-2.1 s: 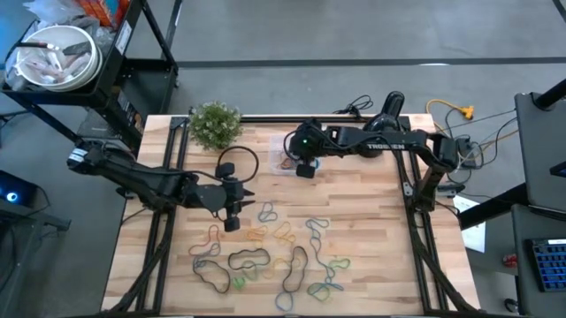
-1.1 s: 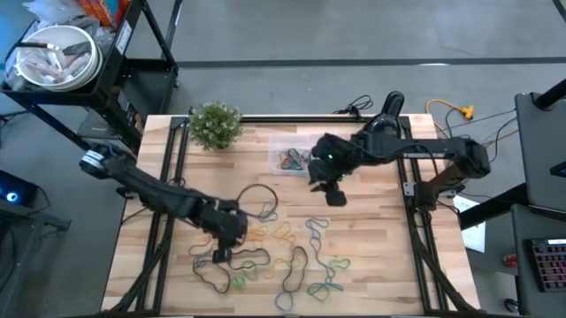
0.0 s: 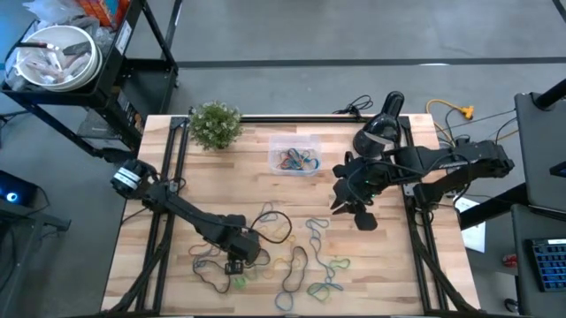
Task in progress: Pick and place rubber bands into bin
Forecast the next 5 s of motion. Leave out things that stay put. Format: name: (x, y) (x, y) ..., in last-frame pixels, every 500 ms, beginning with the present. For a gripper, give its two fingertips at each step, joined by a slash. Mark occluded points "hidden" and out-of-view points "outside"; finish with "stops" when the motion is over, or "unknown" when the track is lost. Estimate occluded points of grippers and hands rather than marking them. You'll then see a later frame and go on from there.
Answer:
black rubber band: (249, 259) (249, 258) (252, 214) (258, 179) (277, 165) (284, 161) stops
robot's left gripper: (242, 248)/(242, 253) (246, 242)/(246, 242) (249, 188)/(249, 188) (257, 166)/(257, 166) (276, 153)/(276, 153) (285, 143)/(285, 144) (286, 145)/(286, 145) (290, 147)/(290, 147) (290, 147)/(290, 147) (289, 142)/(290, 147) (289, 142)/(290, 147)
robot's right gripper: (333, 213)/(332, 209) (333, 214)/(332, 210) (332, 213)/(331, 210) (327, 216)/(327, 213) (326, 217)/(325, 214) (323, 217)/(323, 214) stops

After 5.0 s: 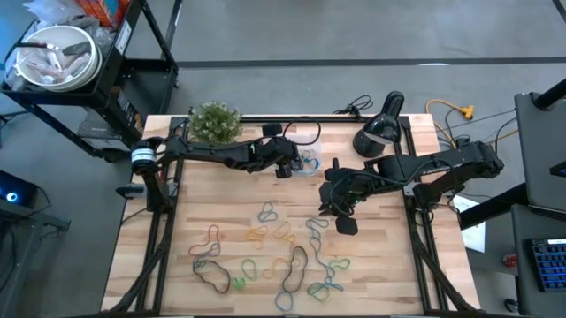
robot's left gripper: (289, 142)/(290, 147) (289, 137)/(291, 143) (285, 142)/(286, 148) (264, 153)/(266, 160) (250, 185)/(251, 192) (238, 206)/(239, 213) (235, 211)/(235, 218) stops
robot's right gripper: (320, 214)/(320, 211) (323, 215)/(322, 212) (318, 218)/(318, 215) (311, 217)/(311, 214) (305, 217)/(305, 214) (299, 232)/(298, 229) (298, 252)/(296, 249) stops

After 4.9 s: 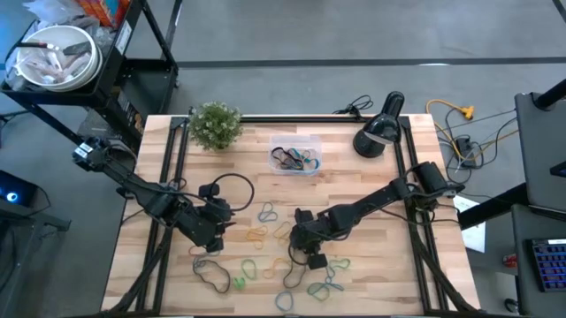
black rubber band: (294, 267) (294, 267) (294, 267) (295, 266) (295, 264) (296, 240) hidden hidden (296, 151) stops
robot's left gripper: (234, 215)/(235, 222) (234, 216)/(235, 222) (234, 216)/(235, 222) (235, 216)/(235, 222) (235, 216)/(236, 223) (235, 216)/(235, 223) (237, 217)/(238, 224) (238, 218)/(239, 224) (239, 214)/(240, 220) (240, 210)/(241, 216) (240, 206)/(242, 212)
robot's right gripper: (299, 248)/(298, 245) (296, 246)/(296, 243) (300, 244)/(299, 241) (300, 244)/(300, 242) (297, 242)/(297, 242) (288, 221)/(288, 221) (282, 184)/(282, 184) (287, 142)/(287, 142) (297, 121)/(297, 121) (301, 132)/(301, 132) (305, 145)/(305, 145)

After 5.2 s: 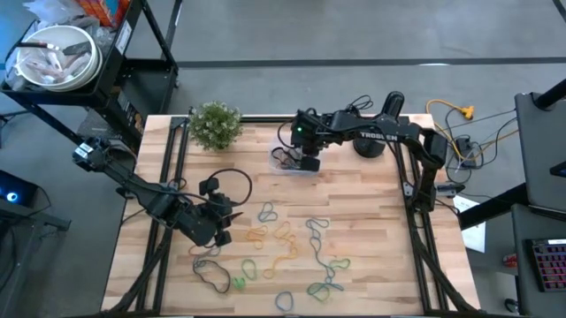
red rubber band: (206, 241) (206, 241) (206, 241) (206, 241) (206, 241) (206, 241) (206, 241) (206, 241) (208, 241) (211, 240) (219, 236)
robot's left gripper: (240, 205)/(242, 211) (238, 208)/(239, 214) (213, 226)/(213, 232) (208, 223)/(208, 229) (208, 224)/(208, 230) (213, 225)/(214, 231) (214, 225)/(215, 231) (210, 223)/(211, 228) (209, 229)/(209, 229) (217, 231)/(217, 231) (234, 225)/(234, 225)
robot's right gripper: (304, 149)/(304, 148) (302, 157)/(302, 150) (299, 186)/(297, 180) (309, 214)/(306, 208) (313, 222)/(311, 218) (312, 224)/(311, 220) (313, 226)/(312, 222) (313, 226)/(312, 222) (312, 224)/(311, 221) (315, 225)/(314, 222) (326, 219)/(325, 215)

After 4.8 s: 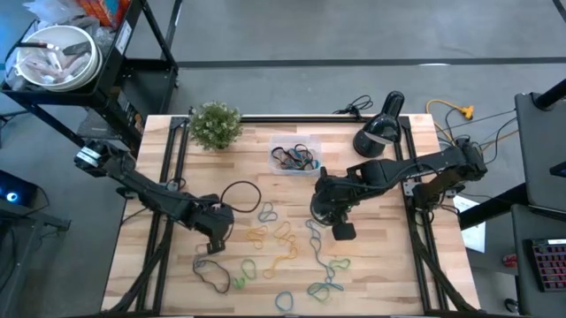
red rubber band: (212, 239) (228, 230) (245, 215) (262, 187) (280, 162) (292, 157) (298, 155) stops
robot's left gripper: (226, 228)/(226, 228) (240, 221)/(240, 221) (251, 204)/(251, 204) (266, 174)/(266, 174) (282, 149)/(282, 149) (296, 138)/(296, 138) (295, 138)/(296, 140) (283, 154)/(284, 160) (263, 179)/(263, 185) (256, 192)/(256, 199) (256, 194)/(256, 200)
robot's right gripper: (323, 221)/(322, 217) (329, 220)/(328, 216) (335, 218)/(335, 215) (337, 211)/(337, 207) (340, 204)/(340, 200) (340, 204)/(340, 200) (340, 204)/(340, 201) (339, 210)/(339, 207) (321, 222)/(321, 218) (317, 220)/(317, 216) (315, 220)/(315, 216)

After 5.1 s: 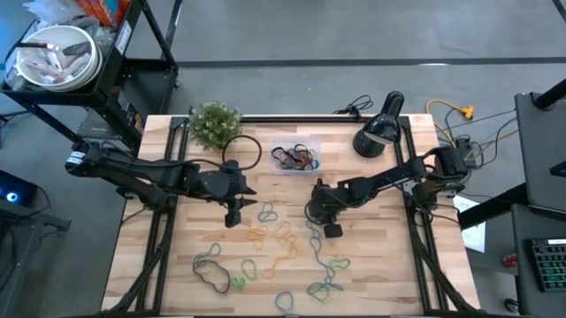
gray-green rubber band: (317, 228) (316, 228) (316, 228) (315, 221) (312, 205) (313, 191) (316, 170) (309, 153) (302, 150) (299, 152) (299, 154)
robot's right gripper: (315, 220)/(315, 217) (312, 219)/(312, 216) (312, 220)/(311, 218) (313, 217)/(313, 217) (310, 202)/(310, 202) (314, 180)/(314, 180) (313, 161)/(313, 161) (313, 138)/(313, 138) (304, 140)/(304, 140) (302, 146)/(302, 146) (300, 150)/(301, 148)

